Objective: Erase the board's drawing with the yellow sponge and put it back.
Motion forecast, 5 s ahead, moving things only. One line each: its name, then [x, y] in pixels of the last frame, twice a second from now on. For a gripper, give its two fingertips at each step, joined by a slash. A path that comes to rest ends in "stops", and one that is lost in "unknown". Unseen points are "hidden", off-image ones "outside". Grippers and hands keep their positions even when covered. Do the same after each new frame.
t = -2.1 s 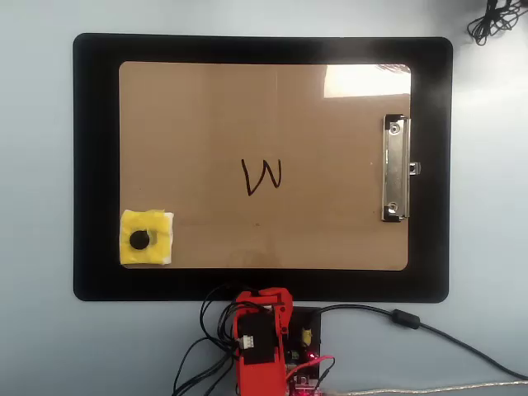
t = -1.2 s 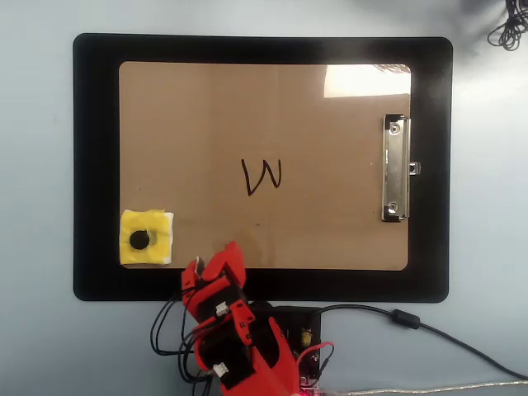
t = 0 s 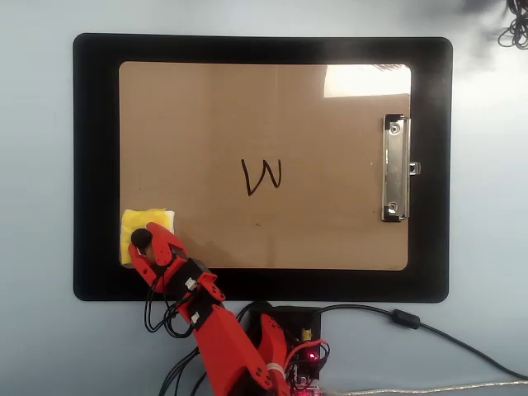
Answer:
yellow sponge with black knob: [148, 237] [188, 222] [226, 196] [264, 166] [276, 179] [270, 200] [259, 207] [243, 184] [246, 197] [268, 214] [289, 200]
red robot gripper: [132, 246]/[151, 224] [169, 229]/[194, 212] [209, 196]/[235, 186] [250, 160]/[276, 158] [262, 169]/[288, 170] [255, 190]/[282, 190] [244, 199]/[270, 198] [229, 177]/[255, 174] [232, 190]/[258, 188] [255, 206]/[280, 206] [276, 190]/[302, 193]

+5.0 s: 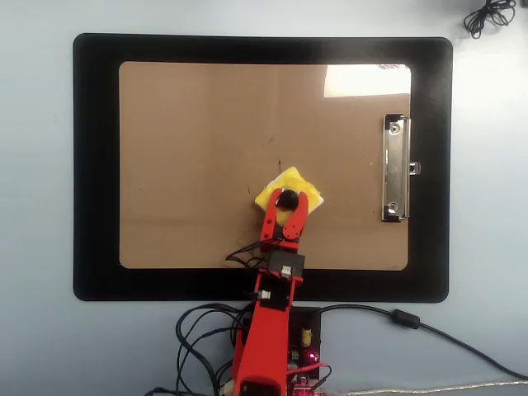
yellow sponge with black knob: [289, 200] [287, 209] [278, 164] [239, 179] [203, 204] [168, 229] [153, 235] [153, 228] stops
red robot gripper: [276, 190]/[302, 193] [275, 199]/[299, 202] [265, 156]/[290, 157] [224, 172]/[249, 169] [187, 201]/[211, 191] [150, 229]/[173, 213] [161, 250]/[188, 235] [204, 266]/[239, 256] [239, 287]/[258, 282] [248, 291]/[262, 289] [249, 291]/[262, 290]

